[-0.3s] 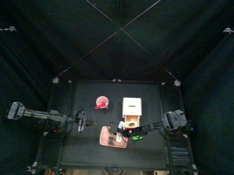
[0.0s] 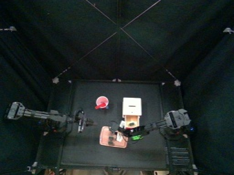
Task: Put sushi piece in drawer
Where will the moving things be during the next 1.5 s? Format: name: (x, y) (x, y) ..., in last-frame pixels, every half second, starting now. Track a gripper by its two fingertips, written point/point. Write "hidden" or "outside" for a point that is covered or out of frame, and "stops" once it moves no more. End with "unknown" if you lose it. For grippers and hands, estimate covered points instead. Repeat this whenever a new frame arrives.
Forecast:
dark sushi piece: (110, 129) (120, 121) (127, 120) (129, 123)
robot's right gripper: (111, 133)/(113, 128) (120, 126)/(122, 121) (128, 124)/(131, 120) (128, 126)/(131, 121)

